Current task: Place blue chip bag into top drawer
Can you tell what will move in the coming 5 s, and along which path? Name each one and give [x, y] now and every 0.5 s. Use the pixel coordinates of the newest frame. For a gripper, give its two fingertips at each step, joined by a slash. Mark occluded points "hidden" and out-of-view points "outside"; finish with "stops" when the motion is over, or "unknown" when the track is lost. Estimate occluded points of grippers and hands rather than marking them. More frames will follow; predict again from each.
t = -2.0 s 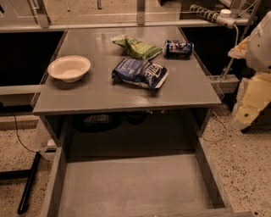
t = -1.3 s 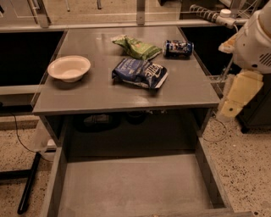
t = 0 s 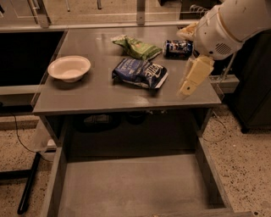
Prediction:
blue chip bag: [140, 73] [140, 73] [140, 73] [140, 73] [140, 73] [140, 73] [138, 72] [136, 70] [136, 69] stops
robot gripper: [180, 97]/[177, 33] [173, 95]/[173, 35] [165, 93]/[169, 37] [152, 88]/[161, 40] [145, 87]/[155, 46] [141, 87]/[149, 54] [139, 86]/[147, 58] [138, 81]/[143, 63] [138, 79]/[142, 65] [139, 77]/[142, 66] [138, 76]/[142, 66]

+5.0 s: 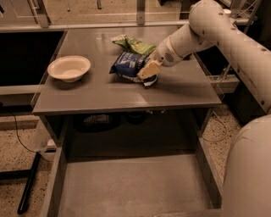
blue chip bag: [135, 68] [139, 72] [150, 81] [164, 93] [167, 110] [166, 129] [165, 148] [158, 148] [152, 149] [148, 149] [148, 149]
robot gripper: [138, 76]/[142, 66] [145, 79]/[149, 64] [158, 90]/[162, 71] [173, 105]/[178, 83] [178, 122]/[182, 100] [176, 141]/[180, 120] [174, 160]/[178, 140] [167, 159]/[171, 140] [160, 158]/[164, 141] [155, 157]/[160, 141] [155, 157]/[160, 141]

